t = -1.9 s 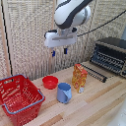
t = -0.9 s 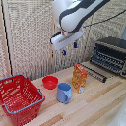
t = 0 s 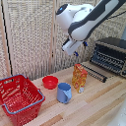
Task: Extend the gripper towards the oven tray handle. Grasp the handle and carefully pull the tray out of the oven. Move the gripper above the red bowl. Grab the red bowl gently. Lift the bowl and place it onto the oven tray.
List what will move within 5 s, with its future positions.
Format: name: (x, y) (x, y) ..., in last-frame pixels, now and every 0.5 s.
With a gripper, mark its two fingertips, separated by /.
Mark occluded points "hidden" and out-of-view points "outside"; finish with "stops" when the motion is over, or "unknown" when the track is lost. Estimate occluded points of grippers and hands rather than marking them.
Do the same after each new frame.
gripper: (86, 46)/(78, 54) (91, 47)/(85, 55) (97, 47)/(91, 56) (104, 45)/(98, 54) (110, 48)/(104, 56) (107, 54)/(101, 62) (110, 54)/(105, 62) (113, 56)/(107, 63) (113, 56)/(108, 63) (112, 58)/(110, 60) (111, 58)/(111, 59)

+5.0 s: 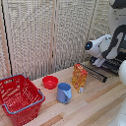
dark metal oven tray: (116, 57) (113, 57) (109, 58) (106, 59) stops
gripper: (111, 58)/(111, 59) (108, 59)/(108, 60) (100, 63)/(100, 63) (97, 63)/(95, 66) (94, 57)/(89, 65) (90, 49)/(84, 57) (89, 45)/(81, 52) (89, 50)/(80, 56) (82, 55)/(72, 59) (70, 59)/(60, 62) (60, 65)/(51, 67)

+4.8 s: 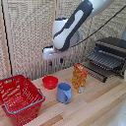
red bowl: (50, 82) (50, 82) (50, 82) (50, 82) (51, 82) (51, 82) (50, 81) (49, 75) (51, 63) (54, 48) (61, 36)
gripper: (62, 63)/(52, 65) (61, 68)/(52, 71) (62, 73)/(53, 75) (64, 79)/(55, 82) (64, 81)/(55, 83) (61, 82)/(56, 83) (57, 82)/(56, 82) (57, 75)/(57, 76) (58, 63)/(58, 63) (62, 48)/(62, 48) (69, 38)/(68, 38)

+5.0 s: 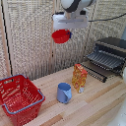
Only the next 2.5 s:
red bowl: (61, 36) (72, 35) (86, 37) (94, 41) (98, 47) (102, 52)
gripper: (69, 38)/(68, 38) (81, 36)/(80, 36) (93, 38)/(93, 38) (102, 42)/(102, 42) (108, 49)/(108, 49) (112, 54)/(111, 54)

